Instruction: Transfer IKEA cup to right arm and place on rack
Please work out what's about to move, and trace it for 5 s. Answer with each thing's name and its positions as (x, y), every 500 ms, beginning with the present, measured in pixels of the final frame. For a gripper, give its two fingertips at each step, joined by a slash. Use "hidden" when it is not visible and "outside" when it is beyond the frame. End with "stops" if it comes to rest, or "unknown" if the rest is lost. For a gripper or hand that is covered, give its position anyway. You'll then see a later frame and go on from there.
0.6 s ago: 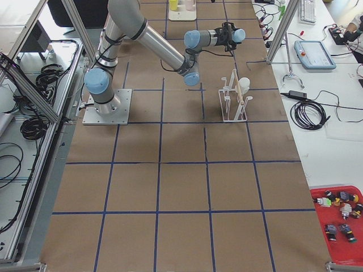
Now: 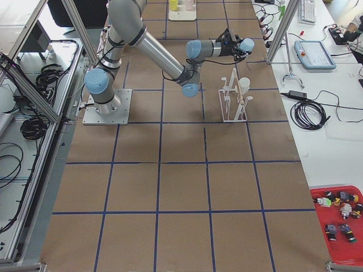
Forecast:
light blue cup: (246, 46) (252, 59) (258, 72) (260, 82) (259, 90) (257, 93) (254, 95) (248, 101) stops
robot's right gripper: (247, 42)/(251, 52) (255, 59)/(259, 69) (260, 71)/(264, 80) (265, 78)/(268, 88) (263, 86)/(266, 96) (260, 88)/(263, 98) (258, 89)/(260, 99) (257, 86)/(260, 100) (258, 84)/(262, 98) (261, 72)/(265, 87) (255, 64)/(259, 78)

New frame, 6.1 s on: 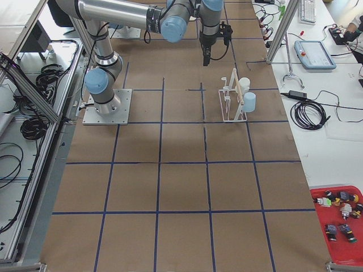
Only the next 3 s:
robot's right gripper: (207, 51)/(207, 66) (192, 36)/(193, 49) (183, 39)/(185, 51) (185, 41)/(186, 51) (188, 39)/(189, 50) stops

